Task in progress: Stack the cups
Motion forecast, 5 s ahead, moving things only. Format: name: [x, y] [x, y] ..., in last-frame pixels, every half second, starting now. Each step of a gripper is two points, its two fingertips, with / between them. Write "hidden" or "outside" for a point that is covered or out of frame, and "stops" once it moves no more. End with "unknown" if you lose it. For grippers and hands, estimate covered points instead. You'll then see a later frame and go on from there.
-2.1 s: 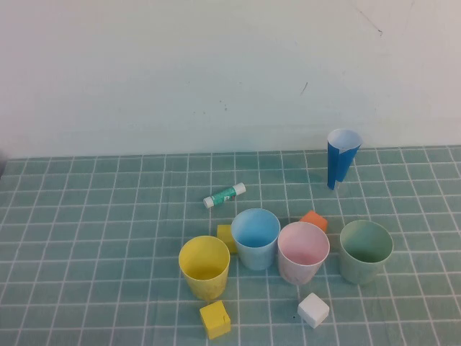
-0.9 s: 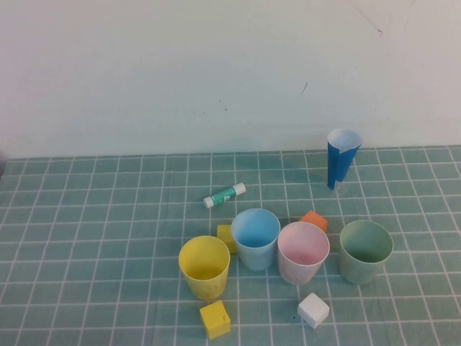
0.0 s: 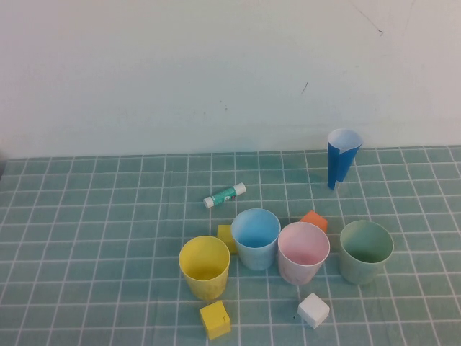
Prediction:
yellow cup: [205, 267] [205, 267] [205, 267] [205, 267] [205, 267] [205, 267] [202, 244] [199, 220] [202, 202] [228, 206] [253, 210]
robot's left gripper: outside outside outside outside [107, 235]/[107, 235] [159, 240]/[168, 244] [171, 250]/[198, 258] [181, 264]/[182, 264] [187, 185]/[188, 185] [223, 203]/[224, 204] [236, 204]/[236, 204]

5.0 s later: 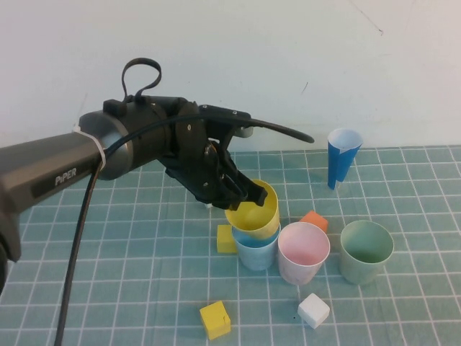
yellow cup: [253, 210] [247, 243] [252, 238] stops
green cup: [365, 252] [365, 252] [365, 252] [365, 252] [365, 252] [365, 252] [364, 252] [370, 204] [340, 212] [313, 226] [304, 248]
robot's left gripper: [236, 204]/[236, 204] [215, 219]/[236, 227] [194, 139]/[196, 140] [121, 230]/[121, 230] [63, 268]/[64, 268] [58, 274]/[58, 274] [52, 291]/[53, 291] [52, 293]/[52, 293] [45, 289]/[45, 289] stops
robot's right gripper: outside outside outside outside [443, 225]/[445, 222] [384, 234]/[411, 216] [371, 258]/[384, 250] [383, 195]/[384, 194] [345, 199]/[345, 198] [326, 212]/[327, 210] [326, 224]/[349, 212]

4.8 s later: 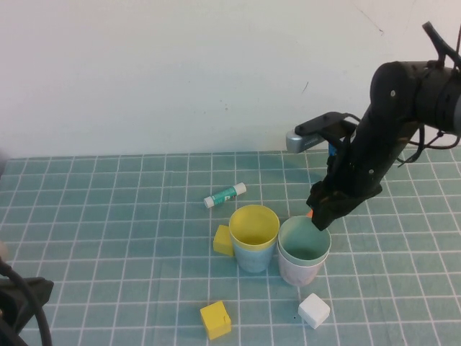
pink cup: [303, 254] [303, 254] [312, 261] [300, 181] [267, 203] [251, 227] [252, 227] stops
green cup: [304, 247] [303, 249] [316, 254] [305, 173] [271, 195] [249, 221] [252, 221] stops
robot's left gripper: [44, 289]/[44, 289] [44, 289]/[44, 289] [43, 289]/[43, 289] [42, 289]/[42, 289] [41, 292]/[41, 292] [39, 294]/[39, 294] [44, 287]/[44, 287] [41, 337]/[41, 337] outside stops
robot's right gripper: [318, 224]/[337, 212] [313, 249]/[336, 241] [326, 249]/[327, 248] [317, 167]/[318, 166] [280, 187]/[281, 186] [275, 188]/[282, 181] [262, 98]/[262, 98] [367, 154]/[367, 154] [420, 212]/[420, 212] [434, 186]/[434, 186] outside

